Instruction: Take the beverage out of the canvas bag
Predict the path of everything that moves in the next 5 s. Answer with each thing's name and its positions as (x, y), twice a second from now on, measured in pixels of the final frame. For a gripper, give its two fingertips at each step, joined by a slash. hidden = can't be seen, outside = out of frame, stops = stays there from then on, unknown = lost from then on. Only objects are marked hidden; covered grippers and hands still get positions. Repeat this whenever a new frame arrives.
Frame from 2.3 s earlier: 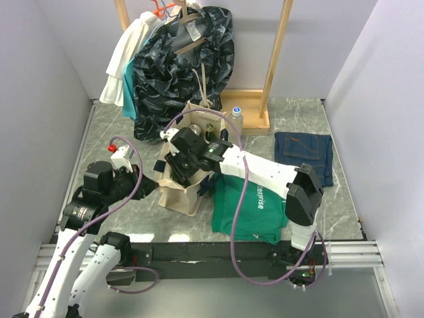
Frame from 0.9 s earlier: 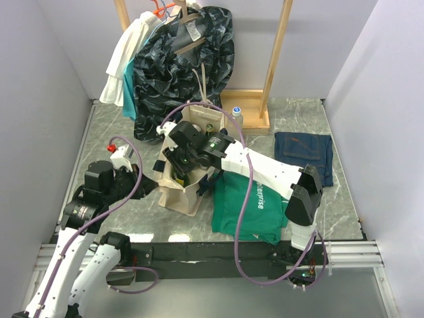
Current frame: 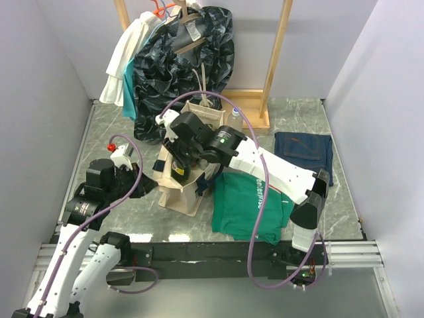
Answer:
green glass bottle: (180, 170) (182, 166) (185, 162) (189, 152) (195, 145) (209, 137) (222, 133) (242, 130) (255, 133) (261, 132) (262, 130)
robot's left gripper: (156, 183)/(156, 183) (155, 182)/(155, 182) (152, 181)/(152, 181) (150, 175)/(151, 175) (148, 170)/(148, 170) (150, 169)/(152, 169) (142, 166)/(159, 168) (135, 163)/(156, 164) (129, 162)/(151, 161) (131, 158)/(153, 158) (127, 158)/(149, 156)
robot's right gripper: (175, 159)/(181, 153) (177, 158)/(184, 151) (182, 152)/(189, 145) (184, 142)/(191, 135) (188, 134)/(196, 127) (199, 123)/(208, 116) (209, 112)/(219, 106) (236, 105)/(246, 100) (248, 111)/(258, 108) (260, 110)/(269, 109) (262, 108)/(271, 108)

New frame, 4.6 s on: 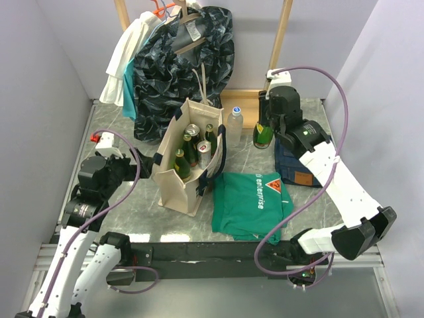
green glass bottle: (263, 131) (262, 130) (258, 131) (254, 131) (251, 130) stops
robot's left gripper: (130, 158)/(152, 157) (127, 158)/(149, 155) (124, 157)/(147, 155) (122, 157)/(144, 154) (121, 158)/(144, 154) stops
robot's right gripper: (262, 109)/(271, 108) (262, 110)/(270, 109) (257, 111)/(265, 111) (254, 113)/(262, 113) (253, 113)/(260, 113) (251, 114)/(259, 115) (252, 113)/(260, 114) (250, 114)/(258, 115) stops

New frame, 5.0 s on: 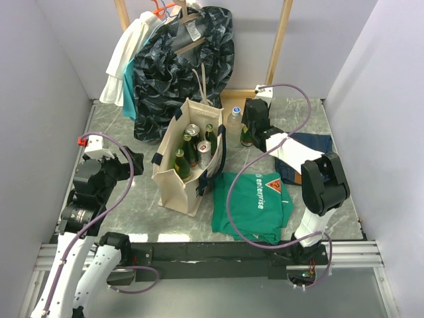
robot's left gripper: (118, 157)/(141, 153) (117, 157)/(140, 153) (121, 157)/(144, 154) (140, 157)/(160, 159) (154, 162)/(168, 165) (161, 165)/(163, 165) (150, 164)/(161, 165) (145, 165)/(162, 164) (147, 166)/(163, 164) (144, 165)/(161, 163) (143, 164)/(161, 162)
robot's right gripper: (249, 112)/(259, 114) (253, 107)/(266, 110) (225, 99)/(240, 96) (193, 137)/(203, 130) (184, 165)/(192, 158) (188, 167)/(196, 159) (184, 177)/(192, 169) (184, 179)/(193, 169) (182, 153)/(196, 144) (176, 158)/(189, 149) (173, 159)/(185, 150)

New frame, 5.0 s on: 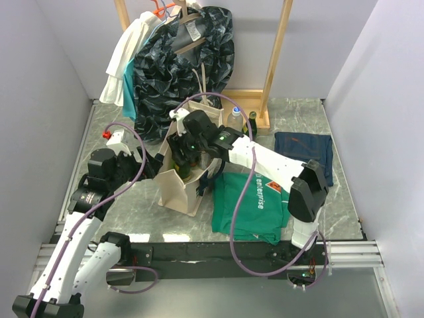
robot's right gripper: (173, 159)/(185, 149) (172, 159)/(184, 150) (174, 159)/(181, 152) (174, 157)/(180, 152) (174, 157)/(180, 152) (176, 155)/(182, 151) (176, 153)/(182, 148) (176, 150)/(182, 145) (179, 152)/(185, 147) stops

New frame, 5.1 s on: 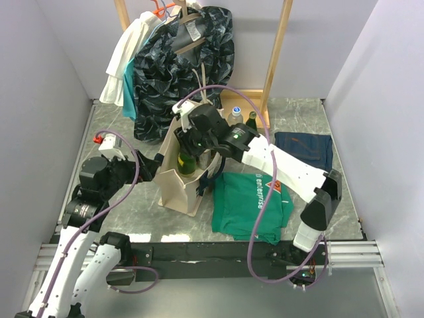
green glass bottle: (186, 160) (192, 153) (198, 148) (206, 142) (210, 138) (212, 130) (227, 121) (251, 122) (265, 128) (271, 135) (269, 131)
robot's right gripper: (180, 150)/(186, 145) (184, 145)/(190, 140) (190, 139)/(196, 133) (198, 130)/(206, 124) (201, 125)/(208, 119) (203, 115)/(211, 109) (216, 102)/(225, 96) (249, 94)/(259, 91) (263, 106)/(272, 106) (275, 115)/(283, 116) (275, 114)/(283, 115)

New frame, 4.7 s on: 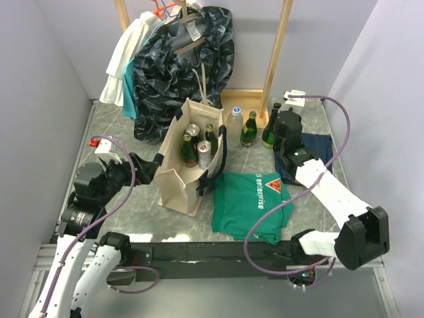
robot's right gripper: (275, 113)/(284, 114) (274, 114)/(282, 116) (270, 114)/(278, 116) (269, 114)/(277, 115) (267, 116)/(275, 117) (268, 116)/(275, 117) (268, 114)/(276, 115) (266, 114)/(274, 115) (263, 114)/(276, 116) (263, 114)/(278, 117) (267, 114)/(285, 118)

